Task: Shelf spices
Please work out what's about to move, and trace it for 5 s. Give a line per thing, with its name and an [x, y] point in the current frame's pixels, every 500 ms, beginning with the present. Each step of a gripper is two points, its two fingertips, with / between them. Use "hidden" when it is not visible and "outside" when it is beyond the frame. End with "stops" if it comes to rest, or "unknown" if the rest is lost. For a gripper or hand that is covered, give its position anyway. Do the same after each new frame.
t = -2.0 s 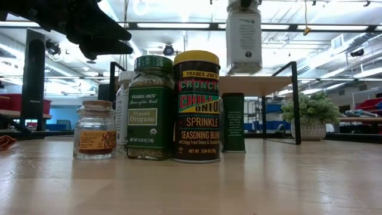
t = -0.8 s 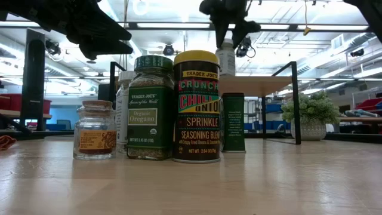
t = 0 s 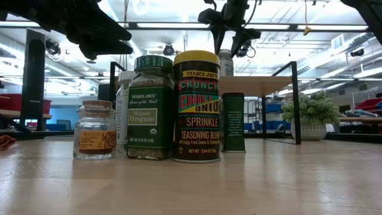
white-labeled spice jar: [224, 70] [223, 70] [222, 70] [222, 70] [222, 70] [222, 70] [222, 70] [219, 69] [217, 69] stops
robot's right gripper: [216, 55]/[230, 59] [216, 55]/[229, 60] [214, 43]/[226, 48] [240, 4]/[250, 11] [258, 27]/[260, 29] [237, 64]/[237, 64] [231, 67]/[231, 67] [228, 66]/[228, 66] [225, 60]/[225, 60] [214, 57]/[214, 57] [213, 73]/[213, 73]

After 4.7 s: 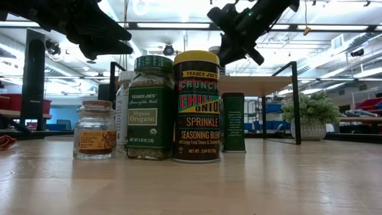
robot's left gripper: [132, 51]/[131, 38] [132, 51]/[131, 37] [132, 50]/[131, 37] [132, 50]/[131, 37] [132, 50]/[131, 37] [132, 50]/[131, 37] [132, 50]/[131, 37] [132, 50]/[131, 37] [132, 50]/[131, 37] [138, 34]/[137, 13] [142, 20]/outside
robot's right gripper: [213, 68]/[213, 68] [213, 73]/[213, 73] [212, 72]/[212, 72] [216, 78]/[216, 78] [216, 79]/[216, 79] [215, 70]/[215, 70] [233, 47]/[233, 47] [242, 26]/[242, 27] [254, 31]/[254, 31] [268, 24]/[268, 24] [273, 18]/[273, 18]

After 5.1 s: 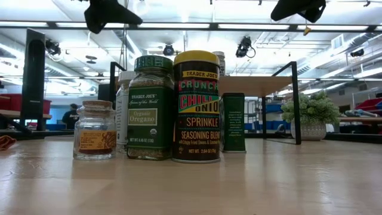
white-capped spice jar: [130, 112] [130, 112] [130, 112] [130, 112] [131, 112] [133, 112] [127, 110] [144, 75] [167, 30] [188, 40] [210, 45]
robot's left gripper: [142, 23]/outside [141, 50]/[151, 33] [135, 81]/[146, 72] [130, 85]/[140, 76] [128, 102]/[138, 96] [130, 101]/[138, 96] [127, 99]/[132, 95] [127, 63]/[129, 53] [160, 26]/[161, 15] [181, 36]/[184, 27] [200, 45]/[203, 37]
robot's right gripper: [273, 18]/[273, 19] [277, 18]/[277, 18] [283, 13]/[283, 14] stops

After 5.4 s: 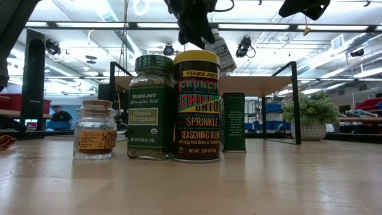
white-capped spice jar: [221, 51] [215, 53] [217, 53] [216, 62] [215, 72] stops
robot's left gripper: [210, 50]/[214, 43] [213, 50]/[217, 42] [215, 48]/[219, 40] [216, 49]/[221, 42] [215, 50]/[220, 43] [204, 59]/[208, 54] [206, 66]/[209, 62] [206, 67]/[209, 63] [205, 67]/[208, 63] [204, 68]/[208, 63] [209, 58]/[214, 52]

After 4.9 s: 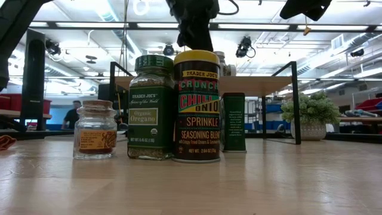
white-capped spice jar: [214, 72] [214, 72] [214, 72] [214, 72] [214, 72] [214, 72] [215, 72] [224, 52] [238, 26] [257, 0] [266, 0]
robot's left gripper: [207, 59]/[212, 53] [212, 56]/[216, 49] [212, 56]/[217, 47] [212, 57]/[219, 50] [205, 72]/[209, 67] [204, 75]/[208, 72] [205, 75]/[207, 72] [215, 59]/[217, 53] [229, 29]/[232, 20] [252, 5]/outside outside
robot's right gripper: [283, 16]/[283, 17] [283, 16]/[283, 17] [283, 16]/[283, 17] [283, 16]/[283, 17] [283, 16]/[283, 17] [283, 16]/[283, 17] [283, 16]/[283, 17] [283, 17]/[283, 17] [293, 33]/[293, 33] [322, 30]/[322, 30] outside

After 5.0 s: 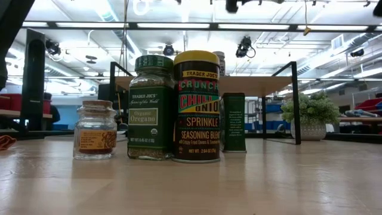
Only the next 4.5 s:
white-capped spice jar: [266, 0] [238, 11] [228, 12] [219, 14] [218, 17] [218, 16] [221, 13] [220, 14] [220, 14] [216, 8]
robot's left gripper: outside [229, 17]/[242, 11] [212, 18]/[226, 13] [212, 20]/[226, 16] [210, 23]/[224, 20] [210, 23]/[224, 20] [212, 19]/[227, 15] [211, 20]/[225, 17] [211, 20]/[226, 17] [208, 16]/[222, 11]
robot's right gripper: outside outside [278, 15]/[279, 16] [260, 3]/[263, 5] outside/[253, 4] [262, 3]/[262, 17] outside/[244, 10] outside outside/[242, 7] outside/[243, 11]

